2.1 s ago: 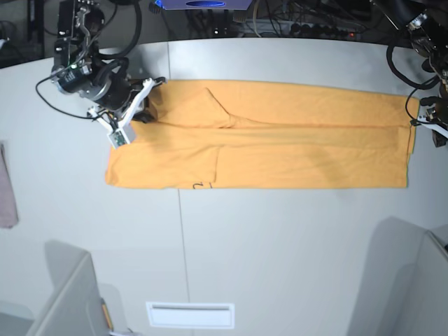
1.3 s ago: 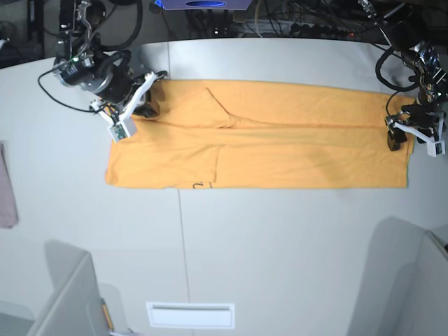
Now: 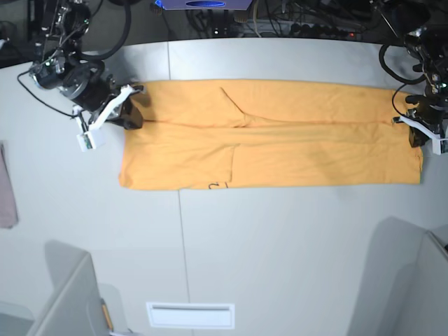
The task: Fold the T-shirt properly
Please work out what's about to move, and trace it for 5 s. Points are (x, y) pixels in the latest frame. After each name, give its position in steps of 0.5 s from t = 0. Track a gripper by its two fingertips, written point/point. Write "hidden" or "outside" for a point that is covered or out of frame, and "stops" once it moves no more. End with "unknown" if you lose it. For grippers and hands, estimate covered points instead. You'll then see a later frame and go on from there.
yellow T-shirt: (270, 134) (262, 134) (246, 134) (238, 134) (234, 134) stops
robot's left gripper: (413, 143)/(411, 144) (387, 145)/(384, 144) (327, 149)/(324, 149) (284, 145)/(281, 143) (267, 143)/(264, 142) (262, 142)/(259, 141) (264, 143)/(244, 137) (221, 135)/(192, 120) (346, 134)/(346, 134) (410, 123)/(410, 123) (392, 126)/(392, 126)
robot's right gripper: (138, 130)/(138, 130) (138, 128)/(138, 128) (139, 124)/(139, 124) (139, 128)/(138, 128) (138, 129)/(138, 129) (139, 129)/(139, 129) (139, 128)/(139, 128) (138, 135)/(138, 135) (125, 160)/(102, 155) (131, 149)/(115, 142) (149, 147)/(132, 143)

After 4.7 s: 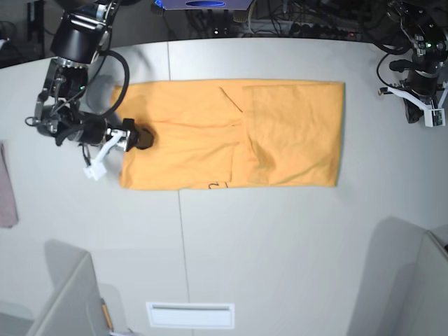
yellow T-shirt: (232, 134) (232, 134) (227, 137) (237, 139) (252, 139) (273, 136) stops
robot's left gripper: (407, 119)/(407, 119) (380, 129)/(380, 129) (365, 135)/(365, 135) (327, 138)/(327, 138) (325, 136)/(325, 136) (326, 126)/(326, 126) (331, 117)/(331, 117) (386, 121)/(386, 121) (431, 117)/(431, 117) (432, 111)/(432, 111) (433, 110)/(433, 110)
robot's right gripper: (147, 147)/(130, 142) (144, 146)/(138, 144) (139, 156)/(138, 155) (162, 176)/(161, 176) (224, 165)/(222, 165) (290, 152)/(288, 153) (297, 154)/(295, 154) (320, 120)/(303, 129) (274, 167)/(271, 169) (254, 148)/(254, 148) (280, 89)/(279, 89)

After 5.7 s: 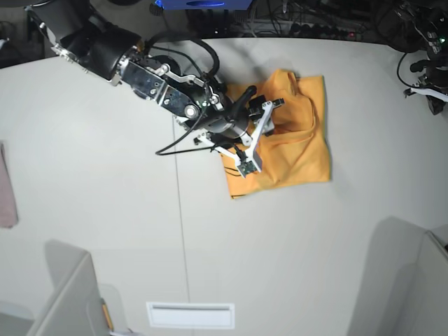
yellow T-shirt: (274, 134) (274, 134) (274, 134) (274, 134) (274, 134) (274, 134) (273, 134) (273, 134) (273, 132) (274, 125) (264, 122)
robot's left gripper: (433, 111)/(433, 111) (433, 111)/(433, 111) (433, 111)/(433, 111) (426, 113)/(426, 113) (417, 117)/(417, 117) (413, 109)/(412, 109) (360, 114)/(360, 114) (359, 111)/(330, 118) (333, 123)/(308, 132) (310, 136)/(306, 135) (278, 142)/(275, 138)
robot's right gripper: (272, 135)/(252, 142) (274, 136)/(257, 143) (296, 143)/(295, 143) (312, 176)/(311, 176) (333, 177)/(318, 185) (299, 159)/(299, 159) (274, 111)/(274, 111) (266, 97)/(266, 97) (262, 91)/(262, 91) (205, 109)/(205, 109) (134, 118)/(134, 118)

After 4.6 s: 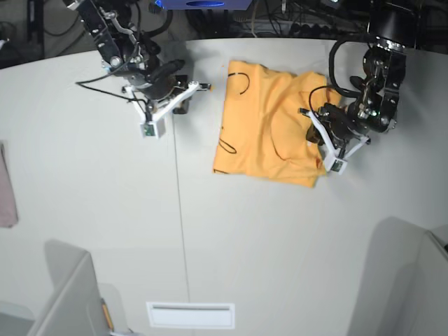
yellow T-shirt: (274, 124) (261, 121) (247, 118) (236, 116) (236, 121) stops
robot's left gripper: (311, 135)/(307, 134) (274, 141)/(273, 137) (244, 140)/(244, 135) (230, 153)/(230, 148) (232, 159)/(232, 153) (231, 242)/(226, 200) (290, 146)/(290, 146) (308, 41)/(308, 41) outside outside (289, 2)/(289, 2)
robot's right gripper: (186, 115)/(186, 115) (118, 120)/(118, 119) (112, 112)/(112, 112) (116, 111)/(116, 111) (116, 113)/(116, 113) (113, 115)/(113, 115) (109, 101)/(109, 101) (128, 29)/(128, 29) outside outside (149, 0)/(149, 0)

